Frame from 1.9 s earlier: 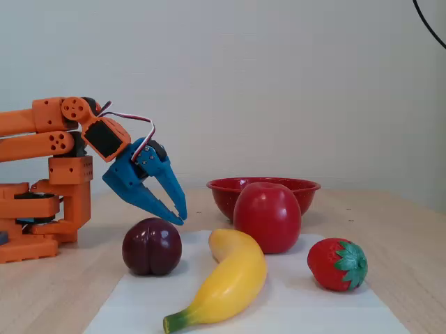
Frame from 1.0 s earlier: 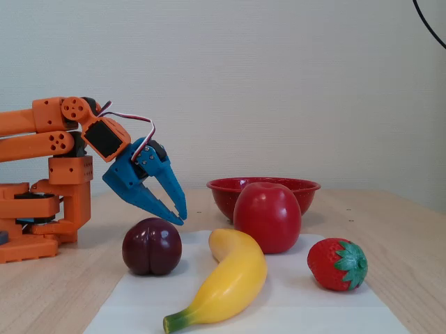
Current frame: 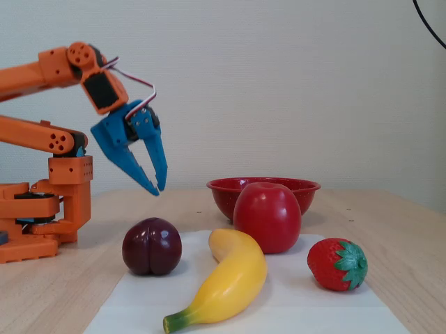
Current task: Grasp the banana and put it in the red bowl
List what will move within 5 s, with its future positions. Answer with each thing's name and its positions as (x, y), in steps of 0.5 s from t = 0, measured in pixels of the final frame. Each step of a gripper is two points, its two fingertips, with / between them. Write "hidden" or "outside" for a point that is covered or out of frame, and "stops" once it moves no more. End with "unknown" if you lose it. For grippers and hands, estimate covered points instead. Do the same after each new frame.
yellow banana: (232, 280) (232, 280) (232, 280) (232, 280) (232, 280) (232, 280) (237, 279) (244, 278) (251, 277) (246, 236) (238, 185)
red strawberry with green leaves: (337, 264) (337, 264) (337, 264) (337, 264) (337, 264) (337, 264) (334, 266) (330, 268) stops
blue robot gripper: (157, 195)/(162, 190) (159, 176)/(165, 173) (176, 186)/(187, 185) (192, 196)/(210, 197) (194, 222)/(253, 213) (191, 252)/(301, 230) (196, 265)/(306, 245) (202, 273)/(301, 260) (209, 282)/(295, 275) (214, 247)/(289, 240) (220, 201)/(282, 194)

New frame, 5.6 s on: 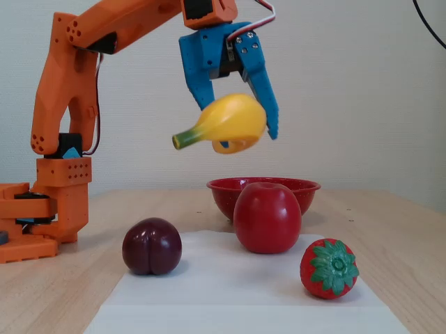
yellow banana: (229, 123) (224, 96) (232, 107) (248, 153) (255, 170) (260, 183) stops
blue robot gripper: (226, 147)/(274, 138) (218, 115)/(254, 104) (229, 121)/(256, 99) (245, 168)/(268, 146) (240, 150)/(264, 129) (233, 137)/(257, 119) (222, 146)/(238, 133) (211, 155)/(218, 146) (209, 175)/(211, 169) (208, 190)/(210, 183) (193, 212)/(196, 206)

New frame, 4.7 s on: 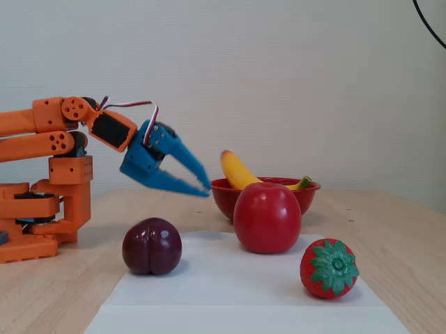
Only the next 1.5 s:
blue robot gripper: (208, 196)/(210, 189) (183, 223)/(186, 217) stops

